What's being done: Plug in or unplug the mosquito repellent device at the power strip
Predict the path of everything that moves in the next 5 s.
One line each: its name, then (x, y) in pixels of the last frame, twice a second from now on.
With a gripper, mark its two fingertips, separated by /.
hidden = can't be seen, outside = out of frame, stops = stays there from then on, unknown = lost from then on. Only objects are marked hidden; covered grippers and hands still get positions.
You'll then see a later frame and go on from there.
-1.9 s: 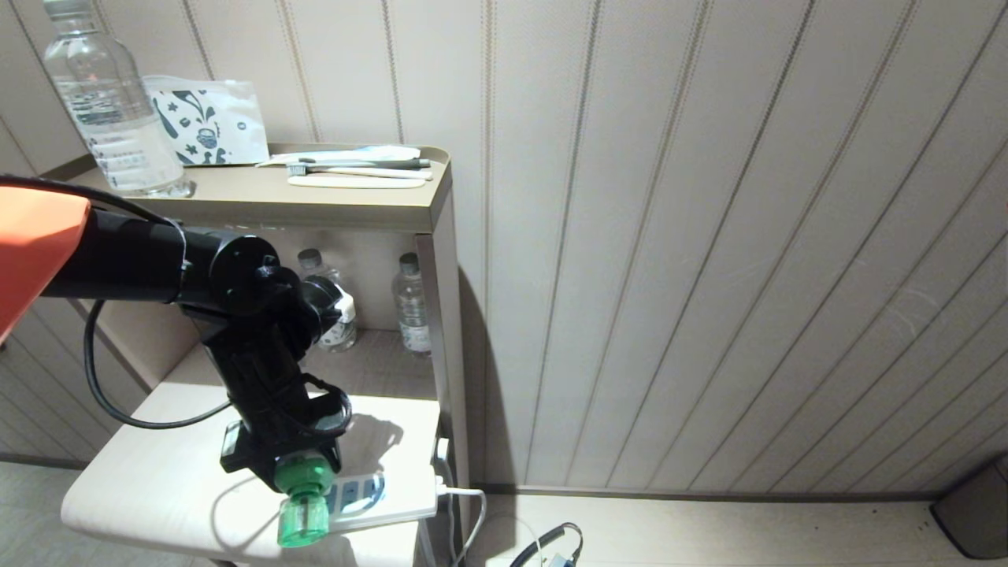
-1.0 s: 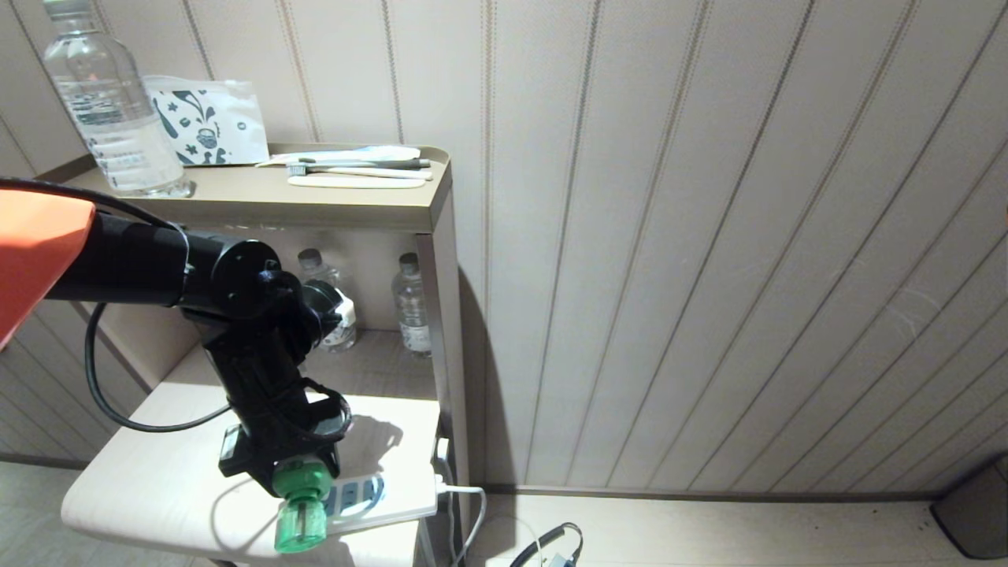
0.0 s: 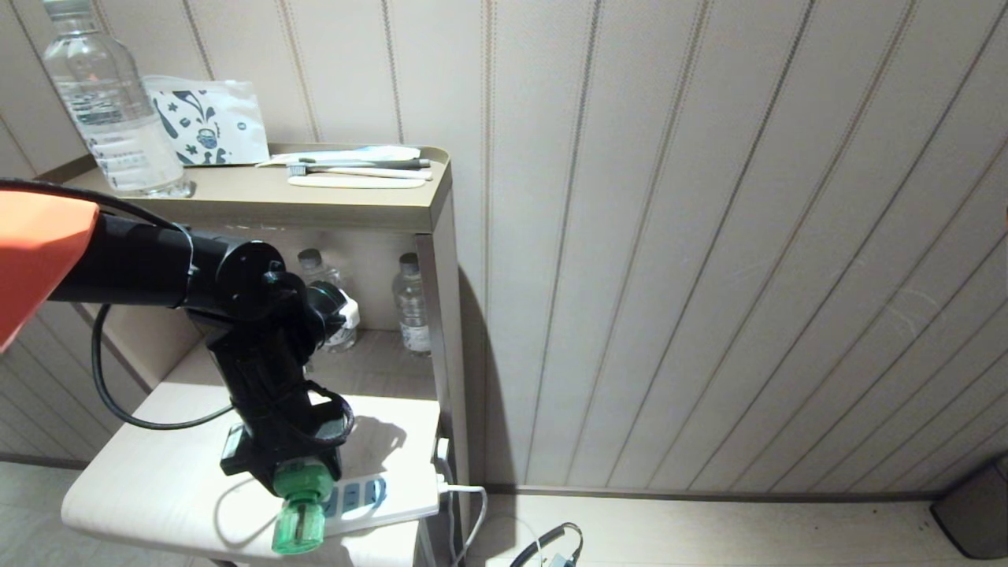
robot's left gripper: (292, 491)/(339, 477) (294, 495)/(341, 481) (295, 500)/(342, 486) (299, 497)/(345, 483) (303, 495)/(348, 479) (301, 486)/(345, 470) (298, 487)/(342, 471) (305, 489)/(349, 475) (307, 491)/(352, 477) (302, 485)/(361, 467) (282, 476)/(360, 453)

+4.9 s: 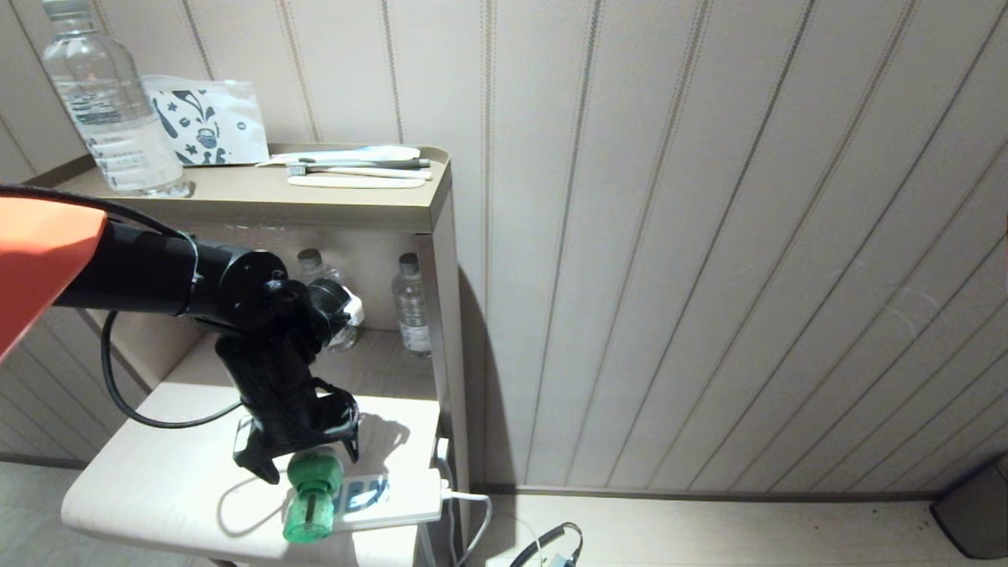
robot's left gripper: (284, 479)/(361, 456) (278, 449)/(346, 430) (268, 466)/(271, 466) (138, 485)/(140, 485) outside outside outside outside outside outside (150, 481)/(152, 480)

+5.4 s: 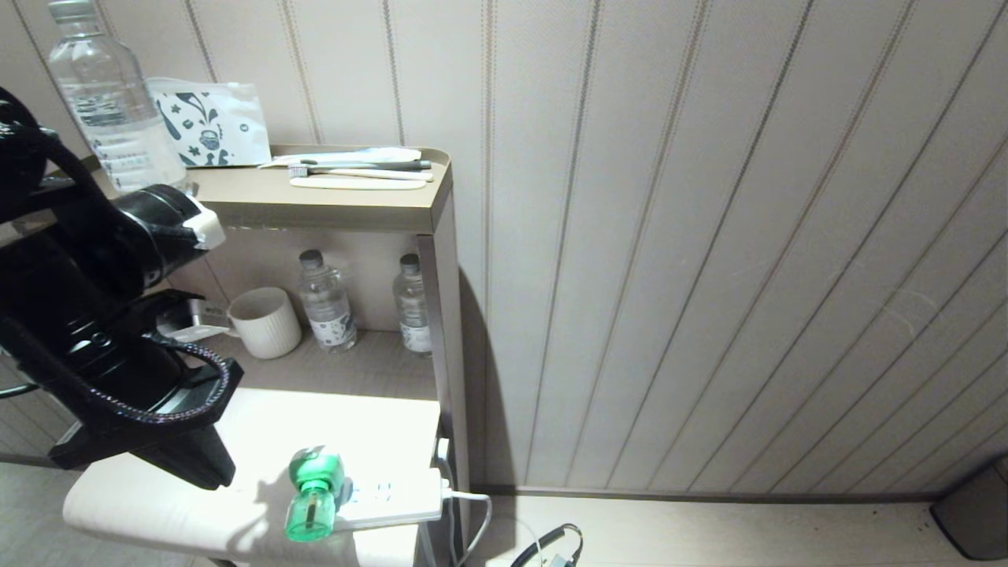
robot's left gripper: (223, 479)/(233, 475) (244, 490)/(316, 470) (262, 500)/(350, 475) (274, 497)/(362, 471) (278, 493)/(367, 468) (281, 493)/(371, 470) (281, 500)/(372, 478) (281, 501)/(373, 479) (294, 496)/(364, 480) (303, 500)/(351, 488) (302, 489)/(350, 478)

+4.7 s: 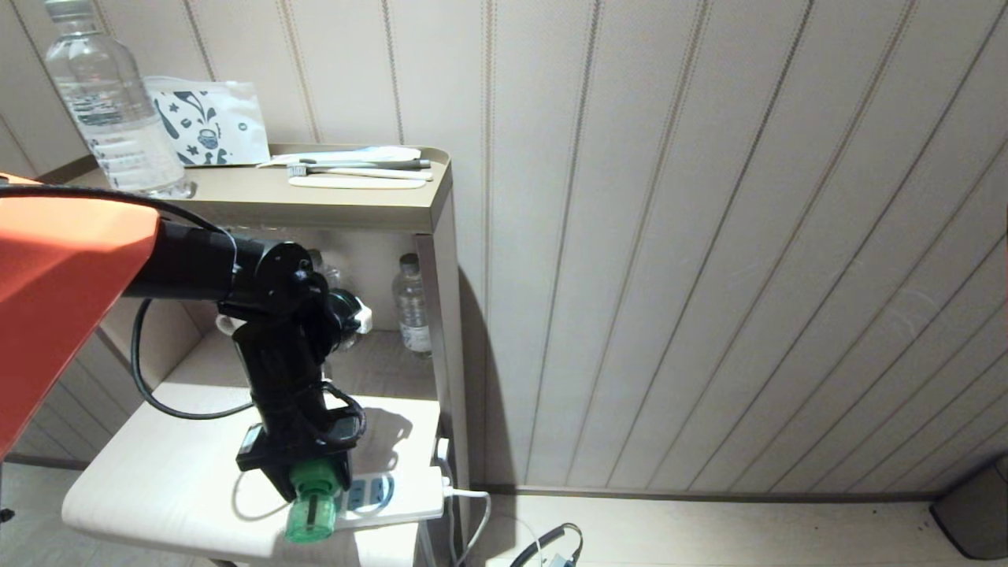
robot's right gripper: outside outside outside outside outside (587, 279)/(590, 279) (443, 422)/(446, 421) (438, 465)/(440, 463) (428, 472)/(430, 471) (417, 484)/(419, 483) (419, 493)/(421, 491)

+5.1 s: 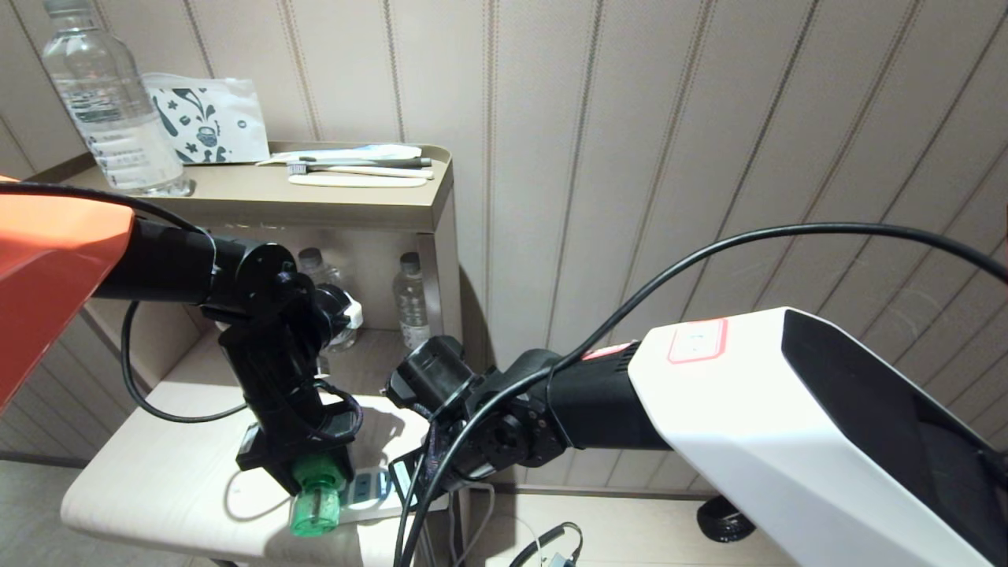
green mosquito repellent device: (318, 493) (317, 490) (315, 482) (316, 481) (317, 484) (317, 490) (305, 485) (291, 484) (274, 493) (248, 516) (236, 507)
white power strip: (373, 493) (373, 490) (371, 484) (369, 482) (367, 482) (366, 483) (380, 501) (389, 513) stops
robot's left gripper: (308, 489)/(354, 476) (309, 485)/(355, 471) (310, 476)/(356, 463) (319, 471)/(365, 458) (314, 481)/(361, 468) (308, 491)/(355, 478) (299, 476)/(346, 462) (288, 472)/(337, 457) (263, 487)/(315, 473) (241, 502)/(295, 489) (229, 499)/(281, 486)
robot's right gripper: (420, 494)/(422, 493) (420, 500)/(422, 499) (416, 508)/(418, 507) (417, 514)/(419, 512) (411, 510)/(413, 509) (396, 510)/(399, 509) (393, 499)/(396, 497) (382, 445)/(384, 444) (406, 423)/(409, 421) (513, 427)/(516, 425) (835, 393)/(839, 391)

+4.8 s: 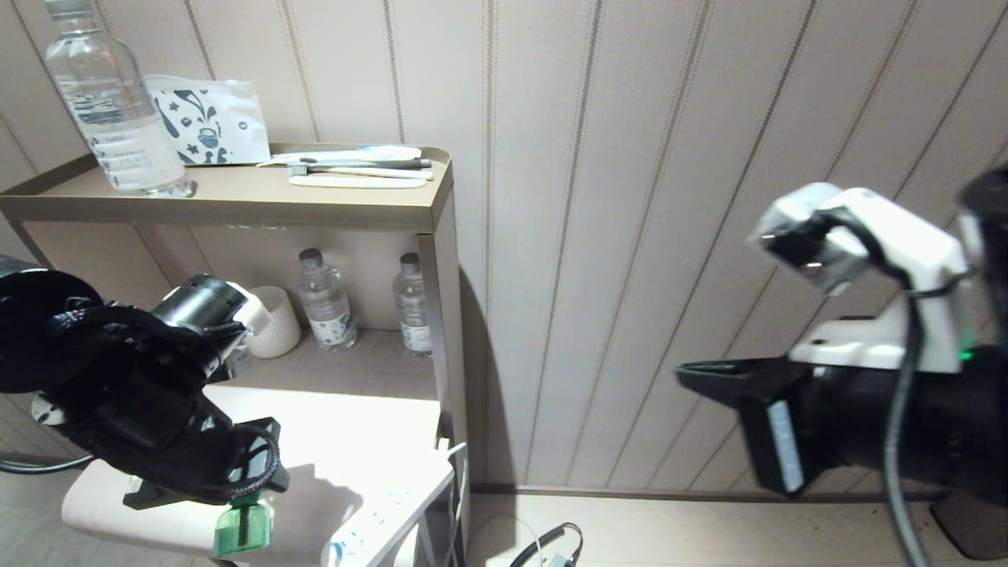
green mosquito repellent device: (243, 509) (228, 506) (222, 510) (234, 489) (238, 450) (238, 426) (269, 439) (288, 412) (298, 406) (302, 410) (302, 415)
robot's left gripper: (237, 497)/(289, 485) (220, 491)/(272, 479) (216, 493)/(266, 481) (234, 481)/(280, 472) (231, 440)/(275, 434) (234, 413)/(278, 409) (260, 427)/(301, 425) (281, 394)/(320, 391) (288, 390)/(326, 387) (291, 395)/(328, 392) (286, 396)/(332, 393)
robot's right gripper: (675, 396)/(678, 394) outside outside outside stops

